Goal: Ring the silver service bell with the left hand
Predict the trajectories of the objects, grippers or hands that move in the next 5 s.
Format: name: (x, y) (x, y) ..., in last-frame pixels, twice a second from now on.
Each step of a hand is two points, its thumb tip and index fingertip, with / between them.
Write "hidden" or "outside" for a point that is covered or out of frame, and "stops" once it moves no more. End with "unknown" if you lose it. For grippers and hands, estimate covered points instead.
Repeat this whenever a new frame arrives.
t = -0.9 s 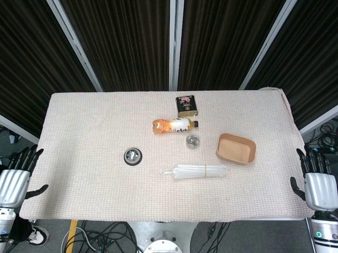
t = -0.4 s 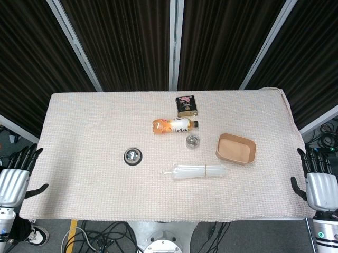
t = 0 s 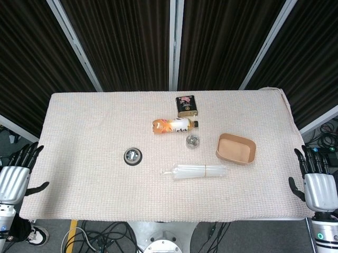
left robot hand: (49, 182)/(43, 146) (62, 176)/(67, 150) (89, 178)/(101, 157) (103, 174)/(116, 154) (112, 171)/(126, 153) (117, 170)/(130, 152) stops
right robot hand: (290, 178)/(295, 149) (294, 176)/(299, 147) (296, 175)/(302, 146) (294, 175)/(299, 147) (296, 175)/(302, 146) (299, 174)/(306, 145) stops

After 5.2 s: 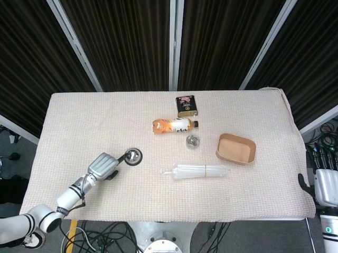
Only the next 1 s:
left robot hand: (117, 171)/(130, 154) (109, 161)/(119, 142) (50, 172)/(46, 144)
right robot hand: (300, 174)/(307, 145) (299, 174)/(306, 145) (286, 175)/(292, 148)

